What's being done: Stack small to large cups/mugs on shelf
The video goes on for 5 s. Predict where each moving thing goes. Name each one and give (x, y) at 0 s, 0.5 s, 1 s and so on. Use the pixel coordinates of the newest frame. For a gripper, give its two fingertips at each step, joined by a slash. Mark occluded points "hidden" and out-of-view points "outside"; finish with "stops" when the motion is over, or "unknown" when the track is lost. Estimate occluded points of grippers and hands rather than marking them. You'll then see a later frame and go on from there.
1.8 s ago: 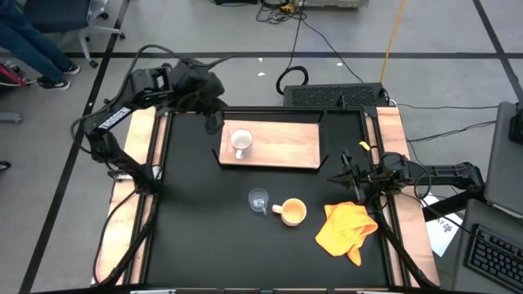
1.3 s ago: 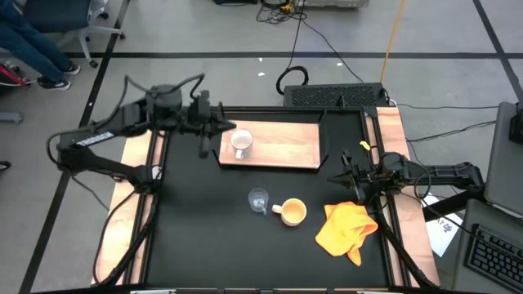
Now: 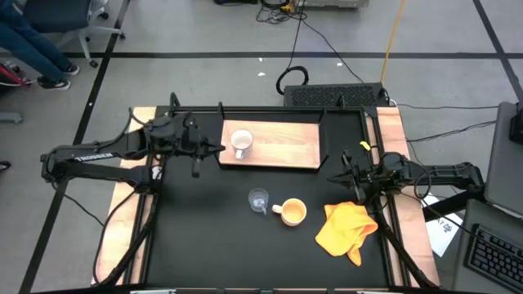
left gripper: (225, 149)/(225, 147) (217, 160)/(217, 157) (213, 167)/(213, 165) (214, 173)/(214, 170) (214, 177)/(214, 175) stops
right gripper: (328, 180)/(328, 178) (328, 180)/(328, 178) (328, 180)/(328, 178) (328, 180)/(328, 178) (328, 181)/(328, 178) (328, 182)/(328, 179) (329, 183)/(328, 180) (327, 185)/(326, 183) (323, 196)/(322, 194) (311, 198)/(311, 195) (298, 196)/(297, 194)

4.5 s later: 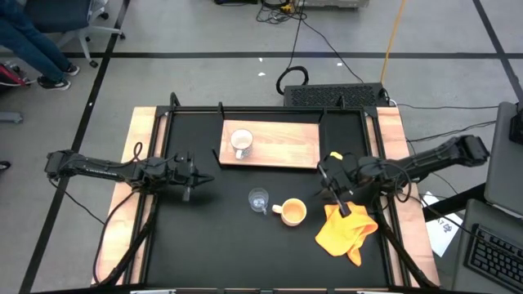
right gripper: (311, 198)/(311, 195) (298, 196)/(297, 194) (297, 198)/(296, 195) (294, 199)/(293, 197) (297, 200)/(297, 198) (297, 202)/(296, 200) (297, 204)/(295, 202) (295, 206)/(294, 203) (294, 206)/(293, 204) (295, 207)/(293, 203) (296, 207)/(292, 199)

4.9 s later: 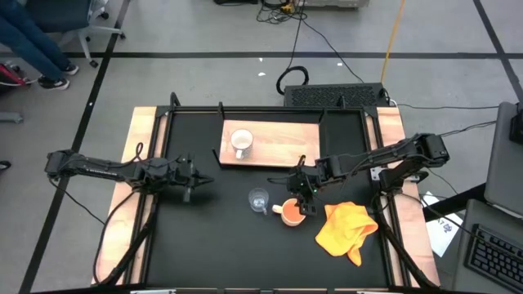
right gripper: (296, 207)/(293, 199) (295, 207)/(292, 197) (295, 209)/(292, 198) (294, 209)/(292, 199) (295, 207)/(292, 200) (295, 205)/(293, 202) (295, 205)/(293, 201) (295, 204)/(293, 201) (295, 202)/(293, 199) (294, 199)/(293, 196) (294, 196)/(293, 193)

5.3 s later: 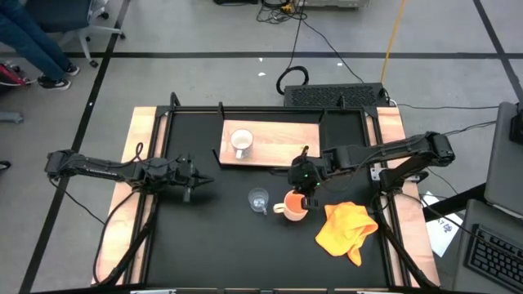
peach mug with orange interior: (293, 206) (297, 201) (300, 197) (306, 192) (312, 188) (312, 190) (309, 189) (299, 184) (290, 178) (283, 175) (281, 169)
right gripper: (294, 194)/(293, 191) (298, 189)/(297, 186) (301, 185)/(299, 182) (308, 180)/(306, 177) (313, 177)/(312, 174) (314, 180)/(313, 176) (312, 179)/(310, 175) (301, 173)/(299, 170) (291, 167)/(289, 164) (284, 164)/(282, 160) (282, 158)/(280, 154)

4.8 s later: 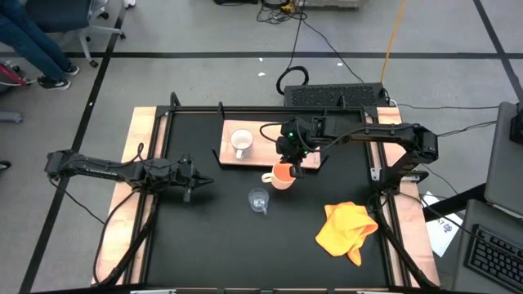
peach mug with orange interior: (281, 176) (281, 159) (281, 148) (275, 148) (275, 147) (274, 146) (274, 147) (273, 148) stops
right gripper: (282, 164)/(280, 161) (282, 148)/(280, 145) (282, 139)/(280, 136) (275, 139)/(274, 136) (275, 138)/(274, 135) (275, 138)/(273, 134) (275, 139)/(273, 136) (274, 140)/(273, 137) stops

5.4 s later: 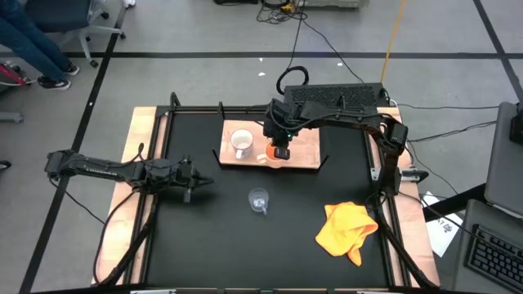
right gripper: (273, 146)/(271, 143) (273, 149)/(271, 141) (273, 149)/(270, 139) (277, 144)/(275, 134) (283, 137)/(283, 127) (287, 134)/(286, 125) (290, 136)/(289, 132) (297, 135)/(296, 132) (312, 140)/(311, 138) (318, 152)/(317, 149) (323, 163)/(323, 160)

